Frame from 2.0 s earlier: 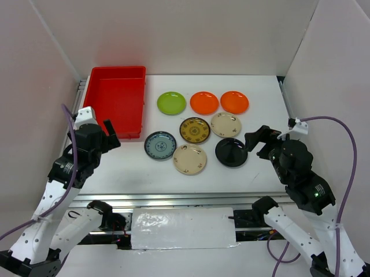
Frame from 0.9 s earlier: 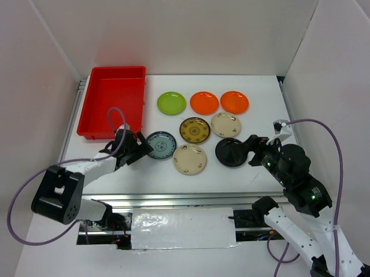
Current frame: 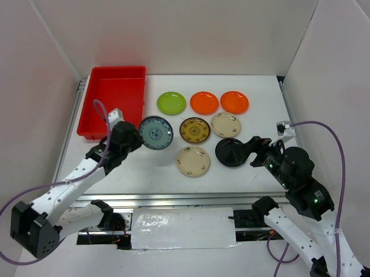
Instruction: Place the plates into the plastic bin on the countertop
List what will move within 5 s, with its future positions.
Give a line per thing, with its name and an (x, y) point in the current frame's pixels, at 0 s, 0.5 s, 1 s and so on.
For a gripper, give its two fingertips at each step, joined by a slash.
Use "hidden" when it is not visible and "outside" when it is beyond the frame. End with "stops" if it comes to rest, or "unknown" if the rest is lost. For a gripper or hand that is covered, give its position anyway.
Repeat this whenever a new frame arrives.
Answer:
blue patterned plate: (156, 133) (124, 89) (119, 95) (119, 99) (119, 99) (119, 99) (119, 99) (119, 99) (119, 99) hidden hidden
cream floral plate: (193, 161) (193, 161) (193, 161) (193, 161) (193, 161) (193, 159) (173, 137) (115, 101) (118, 98) stops
robot's left gripper: (140, 137)/(140, 137) (110, 95)/(110, 95) (106, 105)/(112, 96) (122, 96)/(138, 83) (159, 164)/(176, 162) (181, 158)/(181, 158) (146, 123)/(146, 123) (104, 106)/(104, 106) (101, 109)/(109, 94) (142, 94)/(157, 83) (168, 136)/(183, 132)
robot's right gripper: (231, 143)/(249, 143) (224, 144)/(242, 144) (214, 150)/(230, 150) (218, 140)/(235, 143) (228, 135)/(244, 140) (227, 138)/(243, 143) (228, 135)/(244, 142) (225, 137)/(238, 144) (221, 138)/(235, 145) (240, 134)/(252, 148) (244, 137)/(255, 150)

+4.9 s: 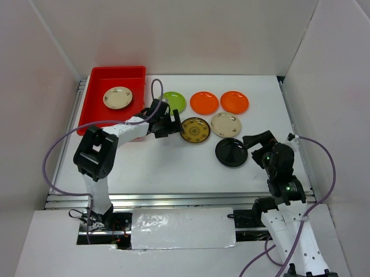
yellow patterned plate: (195, 130) (190, 132) (161, 116) (114, 93) (116, 96) stops
black plate: (231, 152) (231, 152) (231, 152) (231, 152) (231, 152) (231, 152) (231, 152) (228, 151) (215, 146) (201, 149) (192, 146)
robot's left gripper: (167, 135)/(183, 130) (180, 130)/(186, 128) (157, 112)/(157, 112) (102, 99)/(102, 99) (96, 102)/(109, 89) (173, 131)/(190, 127) (174, 146)/(192, 144) (165, 143)/(182, 140) (168, 144)/(185, 142) (174, 146)/(185, 144) (177, 143)/(177, 143)
robot's right gripper: (245, 136)/(255, 150) (242, 138)/(253, 150) (241, 138)/(253, 150) (240, 137)/(251, 149) (237, 136)/(248, 147) (248, 136)/(260, 151) (243, 160)/(251, 173) (243, 162)/(243, 162) (232, 154)/(232, 154) (213, 152)/(213, 152) (204, 146)/(213, 152)

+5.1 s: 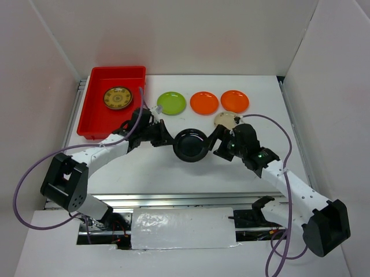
black plate: (191, 145) (121, 95) (115, 90) (117, 95) stops
cream floral plate: (229, 124) (229, 124) (229, 124) (229, 124) (229, 124) (227, 123) (226, 128) (224, 130) (223, 132) (223, 132) (214, 123)
robot's left gripper: (175, 142)/(175, 142) (112, 104)/(112, 104) (103, 97)/(103, 97) (99, 106)/(108, 92) (105, 100)/(121, 88) (114, 117)/(131, 106) (116, 117)/(134, 107) (131, 121)/(148, 114) (130, 120)/(148, 113) (116, 115)/(135, 107) (118, 115)/(135, 107)
robot's right gripper: (200, 144)/(214, 151) (214, 133)/(226, 142) (214, 137)/(227, 144) (216, 129)/(229, 138) (233, 128)/(243, 139) (240, 129)/(240, 130) (239, 134)/(239, 134) (238, 134)/(238, 134) (237, 137)/(238, 138) (236, 135)/(240, 139) (236, 135)/(236, 135)

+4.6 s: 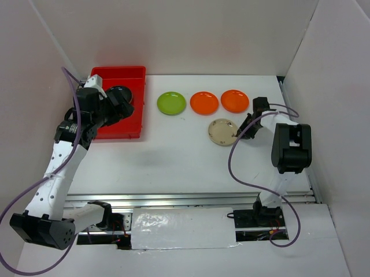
cream floral plate: (223, 132) (212, 121) (200, 114) (181, 124) (125, 88) (114, 92) (117, 96) (117, 96) (117, 96) (117, 96) hidden
orange plate: (235, 101) (235, 101) (235, 101) (235, 101) (235, 101) (235, 101) (235, 101) (235, 101) (235, 100) (233, 97) (172, 111)
robot's left gripper: (115, 116)/(133, 107) (124, 114)/(140, 107) (155, 116)/(164, 111) (166, 120)/(169, 119) (103, 91)/(103, 91) (100, 100)/(104, 93) (94, 104)/(106, 89) (97, 116)/(113, 104) (97, 123)/(114, 112) (126, 112)/(142, 105) (152, 108)/(164, 103)
robot's right gripper: (237, 135)/(239, 137) (235, 133)/(235, 133) (216, 119)/(216, 119) (199, 125)/(199, 125) (207, 120)/(221, 127) (209, 124)/(222, 131) (231, 109)/(243, 122) (240, 101)/(249, 114) (244, 108)/(244, 109) (242, 102)/(242, 102) (188, 115)/(188, 115)

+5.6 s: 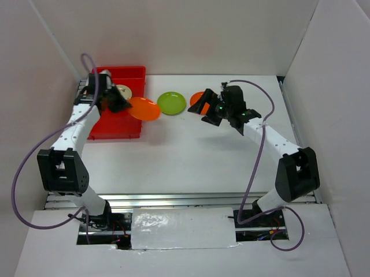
orange plate: (143, 109) (111, 94) (117, 95) stops
orange plate: (204, 103) (204, 103) (204, 103) (204, 103) (203, 102) (190, 106) (180, 110) (153, 100) (126, 95) (115, 95) (117, 94)
robot's left gripper: (129, 105)/(129, 105) (99, 91)/(99, 91) (94, 102)/(106, 89) (86, 103)/(103, 90) (90, 119)/(106, 108) (146, 107)/(160, 101) (156, 107)/(166, 102) (162, 103)/(162, 103) (97, 93)/(97, 92) (98, 107)/(108, 93) (100, 104)/(114, 90)
robot's right gripper: (189, 109)/(202, 118) (195, 115)/(207, 124) (198, 99)/(211, 109) (210, 101)/(221, 111) (215, 108)/(215, 108) (204, 99)/(204, 99) (197, 111)/(197, 111) (187, 103)/(200, 111) (200, 121)/(212, 128) (192, 110)/(205, 118) (177, 105)/(188, 115)

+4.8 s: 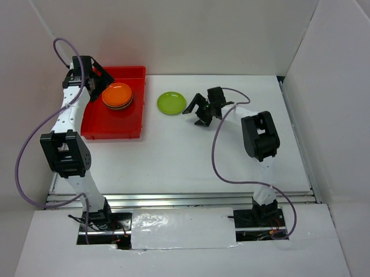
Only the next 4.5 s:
green plate: (172, 103) (172, 103) (172, 100) (180, 102) (158, 114) (147, 110) (116, 81) (115, 92) stops
robot's left gripper: (98, 96)/(112, 82) (97, 113)/(112, 99) (98, 115)/(114, 102) (122, 115)/(132, 105) (135, 118)/(143, 109) (137, 114)/(137, 114) (102, 84)/(102, 84) (101, 101)/(110, 87) (85, 105)/(100, 91) (86, 145)/(108, 138)
robot's right gripper: (183, 113)/(195, 123) (180, 105)/(187, 112) (183, 106)/(183, 106) (193, 102)/(193, 102) (174, 115)/(174, 115) (165, 114)/(179, 121) (194, 133)/(207, 140) (201, 133)/(214, 136) (226, 128)/(244, 132) (261, 142)/(284, 147)

